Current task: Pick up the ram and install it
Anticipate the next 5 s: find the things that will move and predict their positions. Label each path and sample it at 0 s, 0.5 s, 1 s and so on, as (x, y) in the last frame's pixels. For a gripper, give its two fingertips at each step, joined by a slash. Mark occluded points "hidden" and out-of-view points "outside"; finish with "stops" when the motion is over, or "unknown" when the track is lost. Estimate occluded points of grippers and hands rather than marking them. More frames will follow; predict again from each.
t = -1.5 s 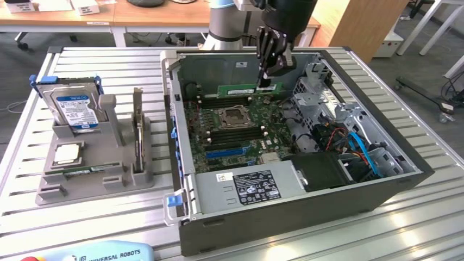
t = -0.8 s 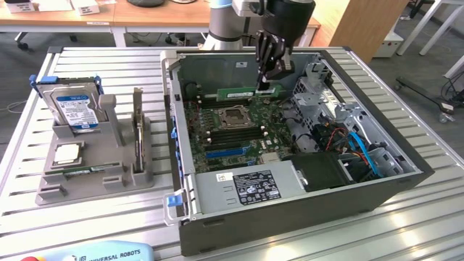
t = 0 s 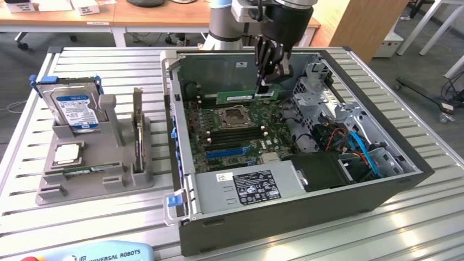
green RAM stick: (248, 96) (247, 98) (247, 99) (247, 101) (246, 103) (246, 105) (246, 106) (245, 108) (245, 110) (245, 112) (244, 114)
gripper: (260, 92)/(260, 92) (259, 94)/(260, 94) (259, 95)/(259, 96) (258, 97)/(259, 97) (258, 99)/(258, 99) (257, 101)/(258, 101) (257, 103)/(257, 103) (256, 104)/(257, 105) (256, 106)/(256, 107) stops

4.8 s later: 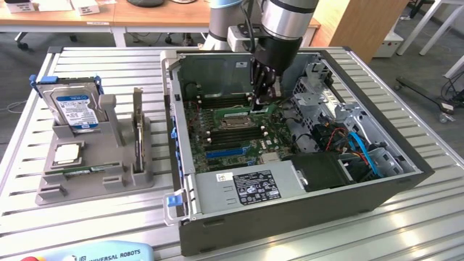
green RAM stick: (244, 113) (244, 114) (243, 116) (243, 117) (242, 119) (242, 120) (242, 121) (241, 123) stops
gripper: (255, 109)/(255, 109) (255, 110)/(255, 111) (254, 112)/(254, 112) (254, 114)/(254, 114) (253, 115)/(253, 116) (253, 117)/(253, 117) (252, 118)/(253, 119) (252, 120)/(252, 120) stops

